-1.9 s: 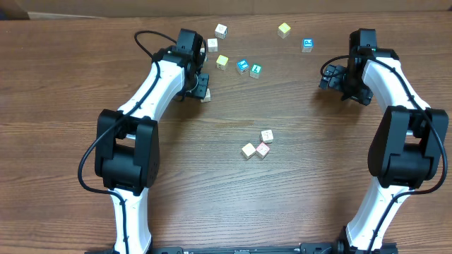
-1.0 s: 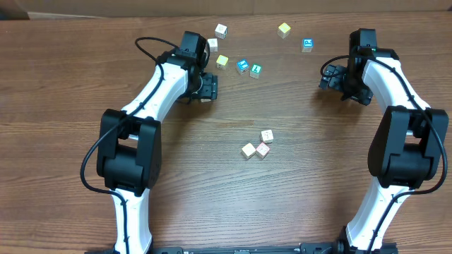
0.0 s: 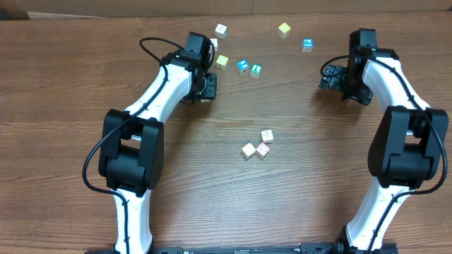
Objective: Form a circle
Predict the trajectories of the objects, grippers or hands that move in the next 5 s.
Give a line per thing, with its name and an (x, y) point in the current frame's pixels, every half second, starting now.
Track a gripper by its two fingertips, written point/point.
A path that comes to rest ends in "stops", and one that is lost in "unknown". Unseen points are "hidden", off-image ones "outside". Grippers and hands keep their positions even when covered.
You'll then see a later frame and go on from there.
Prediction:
cream picture block: (206, 95) (206, 95) hidden (206, 95) (220, 104) (236, 112) (247, 117) (244, 121) (244, 123) hidden hidden
robot's left gripper: (199, 93)/(213, 93) (199, 94)/(212, 94) (200, 96)/(211, 96) (203, 94)/(210, 94) (216, 103)/(223, 103) (238, 110)/(246, 111) (244, 114)/(251, 116) (242, 117)/(250, 119) (242, 120)/(250, 122) (247, 123)/(255, 127) (245, 128)/(253, 132)

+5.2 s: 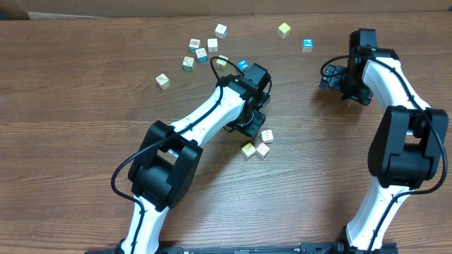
robot's left gripper: (242, 126)/(256, 134) (240, 125)/(257, 134) (252, 104)/(259, 107) (257, 103)/(257, 103) (255, 108)/(255, 108) (251, 115)/(251, 115) (253, 120)/(253, 120) (255, 121)/(255, 121) stops

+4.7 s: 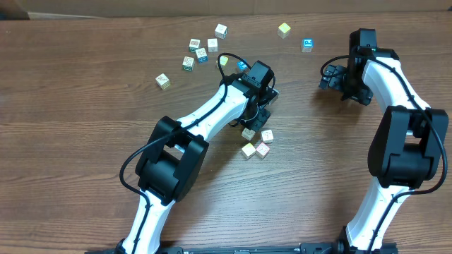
robot's left gripper: (256, 124)/(256, 124) (255, 124)/(255, 124) (267, 104)/(267, 104) (287, 121)/(287, 121) (285, 127)/(285, 127) (279, 131)/(279, 131) (278, 131)/(278, 131) (275, 130)/(275, 130) stops

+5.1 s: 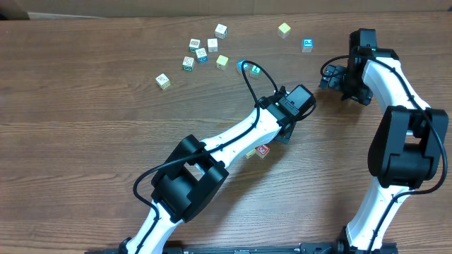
robot's left gripper: (272, 128)/(272, 128) (272, 127)/(272, 127) (251, 109)/(251, 109) (252, 106)/(252, 106) (260, 119)/(260, 119) (259, 120)/(259, 120) (256, 123)/(256, 123) (254, 126)/(254, 126) (253, 128)/(253, 128) (252, 113)/(252, 113) (241, 117)/(241, 117)

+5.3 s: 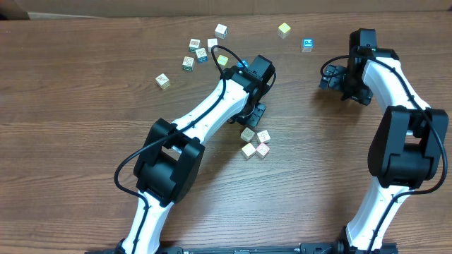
robot's left gripper: (246, 120)/(246, 120) (245, 124)/(245, 124) (246, 126)/(246, 126) (247, 127)/(247, 127) (248, 127)/(248, 127) (247, 125)/(247, 125) (246, 127)/(246, 128) (247, 128)/(247, 128) (245, 116)/(245, 116) (258, 111)/(258, 111) (259, 120)/(259, 120)

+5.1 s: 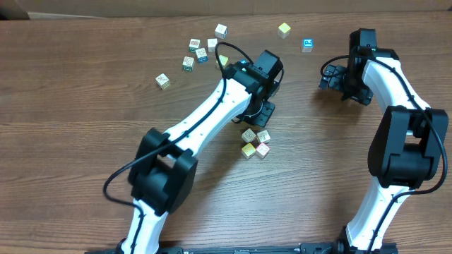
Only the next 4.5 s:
robot's left gripper: (257, 120)/(257, 120) (241, 99)/(241, 99) (170, 80)/(174, 79) (110, 91)/(143, 78) stops
robot's right gripper: (325, 86)/(355, 97) (325, 86)/(355, 97) (325, 86)/(355, 97) (309, 85)/(320, 93) (280, 61)/(297, 77) (256, 97)/(276, 111) (257, 112)/(279, 134) (289, 102)/(315, 126) (284, 94)/(308, 121) (264, 117)/(282, 137)

